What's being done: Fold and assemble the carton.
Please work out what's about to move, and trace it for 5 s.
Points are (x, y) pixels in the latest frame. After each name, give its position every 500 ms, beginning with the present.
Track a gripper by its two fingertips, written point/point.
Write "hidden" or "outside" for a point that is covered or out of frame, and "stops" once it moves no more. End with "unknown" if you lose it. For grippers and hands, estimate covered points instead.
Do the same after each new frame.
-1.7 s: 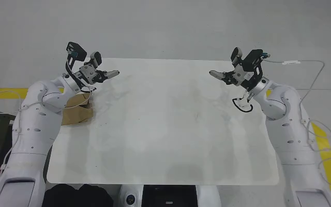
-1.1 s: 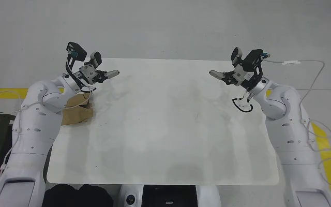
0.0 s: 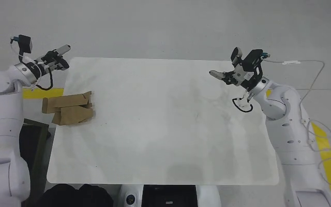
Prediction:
brown cardboard carton: (70, 108) (70, 108) (70, 108) (70, 108) (74, 107) (80, 94) (96, 81) (124, 73) (147, 81) (158, 98) (159, 110)
robot's left gripper: (66, 62)/(69, 46) (44, 73)/(50, 56) (30, 93)/(43, 75) (40, 108)/(53, 90) (50, 103)/(54, 94) (52, 83)/(52, 82) (71, 62)/(71, 62) (101, 50)/(101, 50) (134, 53)/(134, 53) (149, 72)/(149, 72) (151, 85)/(151, 85)
robot's right gripper: (209, 74)/(231, 50) (209, 74)/(231, 50) (209, 74)/(231, 50) (209, 74)/(231, 50) (209, 74)/(231, 50) (209, 74)/(231, 50) (209, 74)/(231, 50) (209, 74)/(231, 50) (209, 74)/(231, 50) (209, 74)/(231, 51) (192, 92)/(199, 72)

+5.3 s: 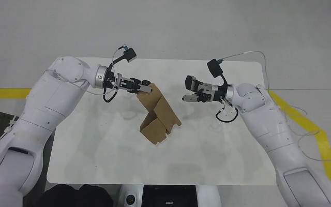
brown cardboard carton: (158, 115) (159, 116) (159, 117) (158, 119) (158, 120) (157, 121) (157, 121) (157, 122) (156, 123) (159, 124) (159, 120)
robot's left gripper: (153, 91)/(153, 91) (153, 92)/(153, 92) (153, 92)/(153, 92) (152, 92)/(154, 92) (152, 95)/(152, 95) (143, 112)/(145, 113) (147, 110)/(150, 111) (147, 113)/(152, 114) (147, 114)/(152, 114) (153, 114)/(153, 114) (155, 109)/(156, 109)
robot's right gripper: (184, 100)/(183, 82) (182, 100)/(181, 83) (182, 100)/(181, 83) (179, 103)/(179, 85) (173, 112)/(172, 95) (169, 118)/(169, 103) (170, 119)/(170, 104) (170, 121)/(169, 105) (169, 122)/(168, 106) stops

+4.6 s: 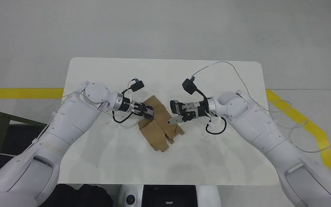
brown cardboard carton: (159, 124) (159, 119) (159, 117) (159, 118) (160, 114) (162, 102) (164, 92) (165, 91) (164, 101) (163, 113) (162, 117)
robot's left gripper: (154, 114)/(154, 114) (156, 107)/(156, 107) (154, 109)/(154, 109) (157, 112)/(157, 112) (154, 100)/(159, 102) (137, 90)/(146, 92) (140, 99)/(149, 101) (148, 99)/(150, 99) (148, 106)/(148, 106) (145, 117)/(146, 117) (144, 119)/(144, 119)
robot's right gripper: (170, 123)/(168, 107) (171, 123)/(170, 108) (173, 125)/(173, 109) (163, 123)/(164, 117) (162, 118)/(162, 118) (165, 103)/(165, 103) (167, 91)/(167, 91) (168, 92)/(168, 92) (176, 94)/(175, 89) (186, 104)/(181, 100) (177, 109)/(176, 108)

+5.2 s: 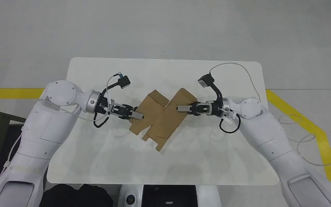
brown cardboard carton: (162, 117) (163, 97) (168, 88) (170, 88) (166, 90) (165, 90) (165, 90) (156, 91) (152, 96) (156, 105) (158, 109)
robot's left gripper: (144, 118)/(144, 118) (139, 93)/(144, 88) (139, 92)/(143, 84) (142, 92)/(144, 83) (142, 88)/(145, 79) (144, 86)/(147, 81) (145, 88)/(146, 87) (144, 86)/(144, 86) (145, 92)/(145, 92) (150, 103)/(150, 103) (151, 107)/(151, 107)
robot's right gripper: (176, 108)/(176, 108) (178, 93)/(178, 93) (181, 87)/(181, 87) (183, 87)/(183, 87) (178, 88)/(178, 88) (178, 88)/(178, 88) (177, 88)/(177, 88) (181, 89)/(181, 89) (194, 97)/(190, 89) (177, 105)/(170, 98) (172, 106)/(167, 99)

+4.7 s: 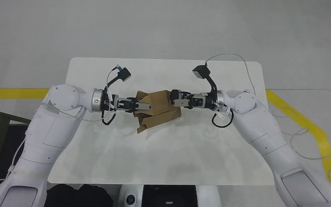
brown cardboard carton: (157, 109) (159, 110) (161, 110) (163, 110) (165, 110) (165, 108) (165, 108) (164, 108) (163, 108) (164, 105) (166, 99)
robot's left gripper: (151, 107)/(151, 107) (151, 107)/(152, 107) (151, 108)/(151, 108) (152, 111)/(152, 111) (151, 110)/(153, 112) (149, 107)/(146, 107) (155, 108)/(149, 107) (157, 105)/(158, 112) (148, 100)/(150, 103) (146, 98)/(148, 99) (146, 99)/(150, 103)
robot's right gripper: (175, 104)/(170, 97) (169, 107)/(164, 101) (166, 106)/(163, 104) (161, 108)/(160, 108) (160, 108)/(160, 107) (161, 107)/(161, 107) (158, 105)/(158, 105) (155, 106)/(155, 106) (161, 104)/(161, 103) (155, 113)/(155, 113) (160, 105)/(160, 105)

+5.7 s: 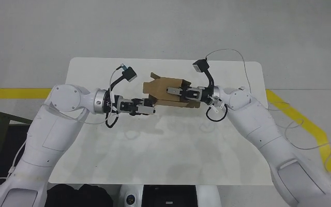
brown cardboard carton: (169, 92) (166, 89) (163, 87) (164, 91) (165, 95) (166, 99) (162, 100) (157, 102) (160, 96) (164, 91) (159, 97)
robot's left gripper: (152, 108)/(154, 112) (155, 110)/(157, 114) (154, 109)/(156, 113) (151, 106)/(153, 109) (135, 99)/(144, 99) (134, 98)/(144, 96) (137, 98)/(146, 98) (136, 98)/(145, 97) (135, 98)/(144, 97) (136, 107)/(146, 108) (136, 102)/(144, 101)
robot's right gripper: (166, 90)/(166, 90) (162, 88)/(162, 88) (158, 93)/(158, 93) (168, 89)/(168, 89) (175, 93)/(175, 93) (166, 98)/(166, 98) (160, 100)/(160, 100) (155, 103)/(155, 103) (158, 99)/(157, 99) (163, 90)/(163, 90) (155, 99)/(155, 99)

